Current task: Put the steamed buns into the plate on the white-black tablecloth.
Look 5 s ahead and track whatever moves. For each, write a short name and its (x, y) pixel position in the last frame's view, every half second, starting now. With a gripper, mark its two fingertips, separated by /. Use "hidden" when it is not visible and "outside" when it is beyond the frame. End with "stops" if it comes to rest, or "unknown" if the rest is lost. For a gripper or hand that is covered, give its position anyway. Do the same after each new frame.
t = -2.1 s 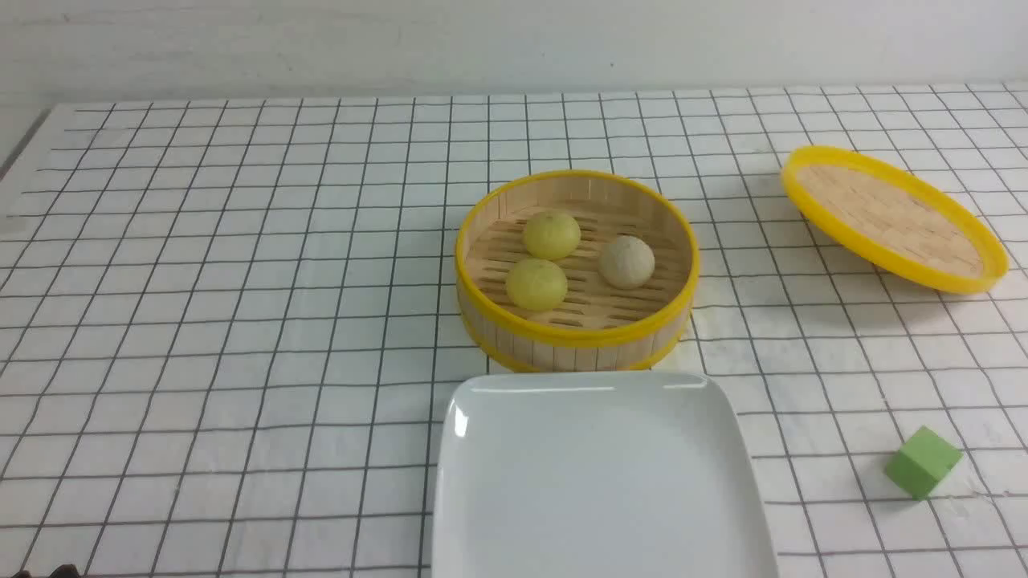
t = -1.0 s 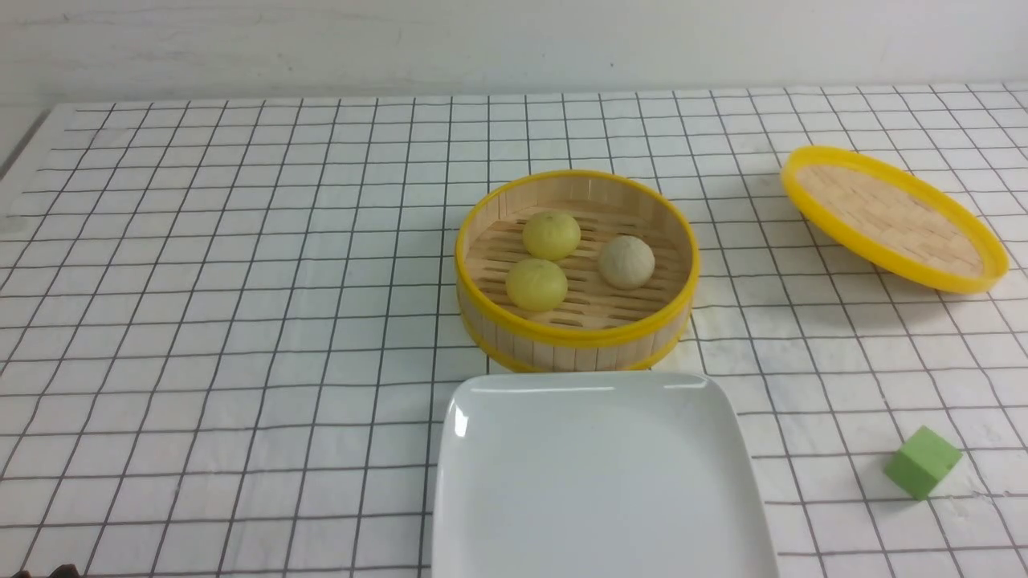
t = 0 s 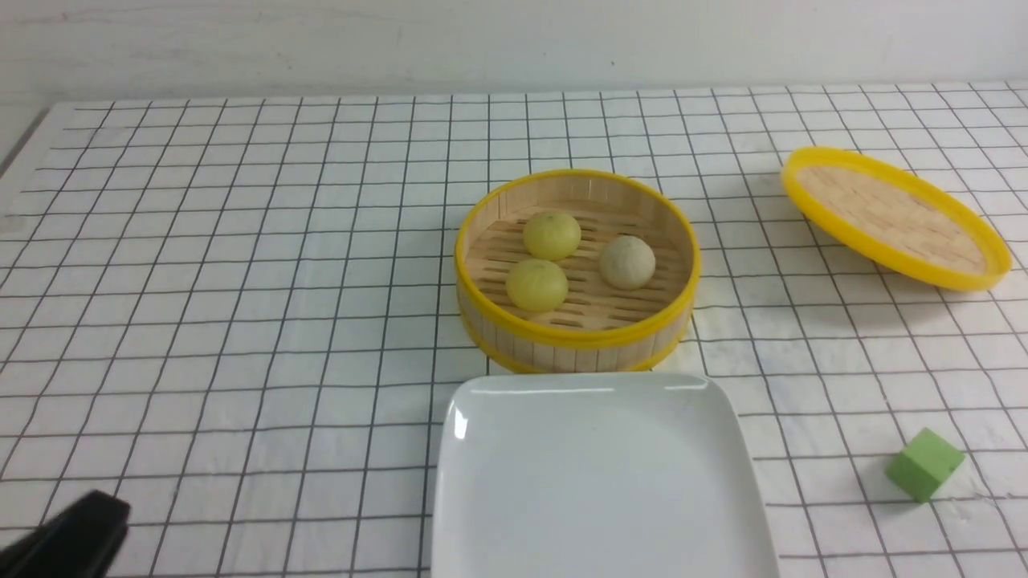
yellow steamed bun: (537, 284) (537, 284) (537, 284) (537, 284) (535, 283) (483, 163) (457, 189) (470, 362) (477, 466) stops
yellow steamed bun: (551, 234) (551, 234) (551, 234) (551, 234) (551, 234) (551, 234) (551, 234) (551, 234) (551, 234) (552, 236) (532, 149)
robot's left gripper: (110, 534)/(111, 513) (139, 491)/(139, 491) (444, 335)/(459, 332) (506, 256)/(545, 261) (516, 290)/(544, 295) (475, 57)/(478, 57) (473, 419)/(493, 420) (487, 355)/(552, 354) (551, 184)/(554, 184) (525, 226)/(567, 223) (537, 150)/(540, 150)
robot's right gripper: outside outside (996, 561)/(1008, 560) (997, 546)/(1013, 544) (996, 544)/(1014, 542) (994, 543)/(1015, 541) (992, 544)/(1016, 541) (990, 544)/(1016, 541) (989, 541)/(1016, 538) (985, 533)/(1015, 530) (984, 533)/(1016, 530)

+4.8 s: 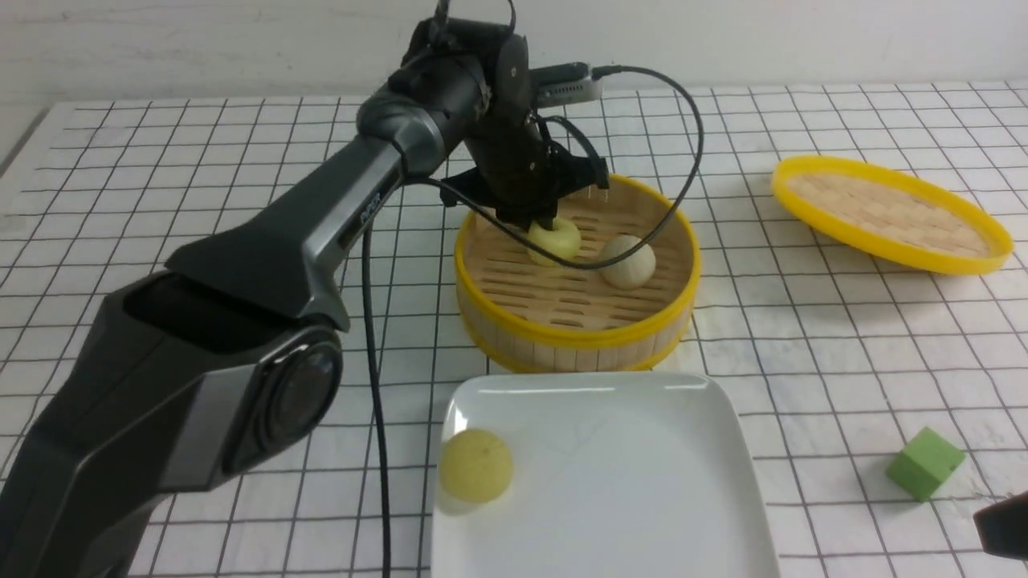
yellow steamed bun: (553, 239) (501, 13) (502, 243) (503, 473) (503, 560) stops
off-white steamed bun: (626, 262) (626, 262) (626, 262) (626, 262) (626, 262) (626, 262) (627, 262) (631, 263) (689, 312) (674, 435) (665, 488)
robot's left gripper: (543, 230)/(548, 229) outside (573, 503)/(576, 503) (530, 526)/(568, 538) (409, 421)/(470, 443) (134, 420)/(136, 420) (236, 428)/(238, 428) (240, 427)/(244, 427) (207, 429)/(213, 429) (214, 417)/(221, 417) (214, 416)/(223, 417)
robot's right gripper: (984, 533)/(1016, 530) (984, 534)/(1016, 530) (980, 538)/(1012, 534) (976, 536)/(1008, 533) outside (767, 414)/(770, 412) (618, 285)/(650, 271) (625, 267)/(629, 265) (716, 257)/(720, 256) (689, 480)/(700, 471) (691, 491)/(719, 460)

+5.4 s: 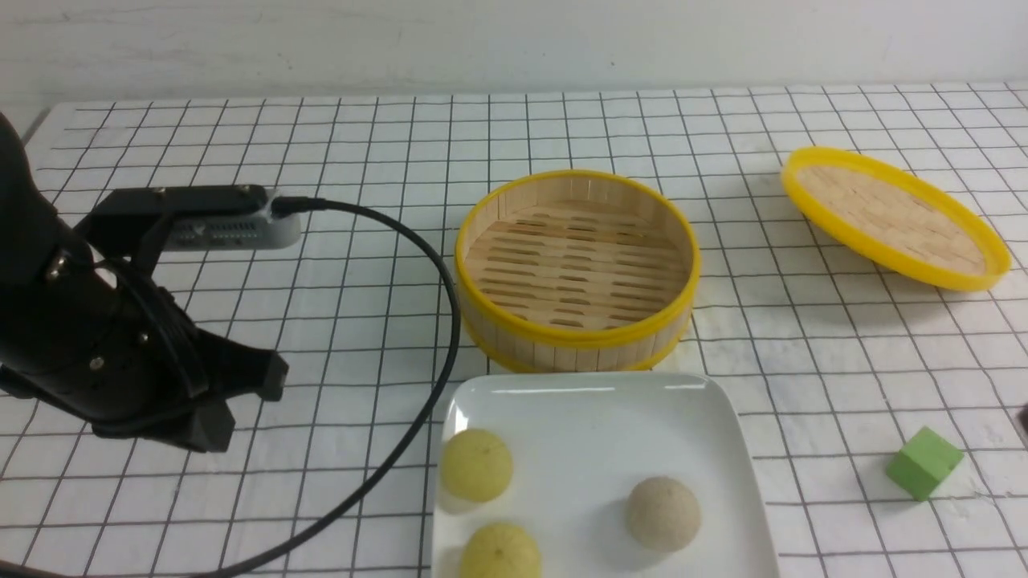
robot's left gripper: (214, 433)/(224, 433) (216, 427)/(227, 427) (215, 426)/(228, 426) (210, 425)/(225, 425) (213, 417)/(230, 417) (172, 437)/(183, 437) (30, 463)/(30, 463) (9, 561)/(9, 561) (125, 546)/(126, 546) (143, 390)/(144, 390) (88, 438)/(91, 438)

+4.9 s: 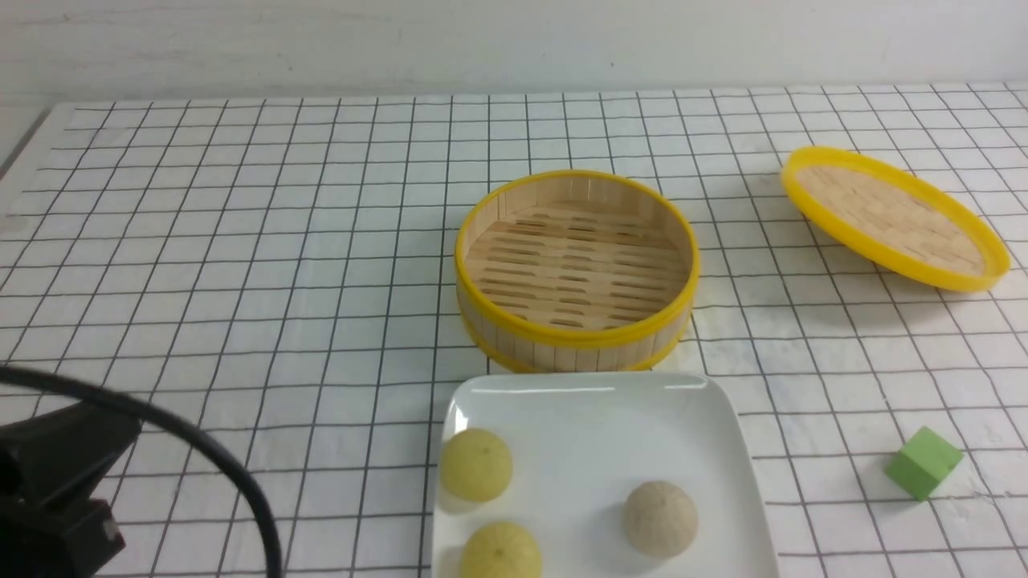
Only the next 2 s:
robot's left gripper: (123, 416)/(126, 416) (33, 566)/(38, 566) outside stops

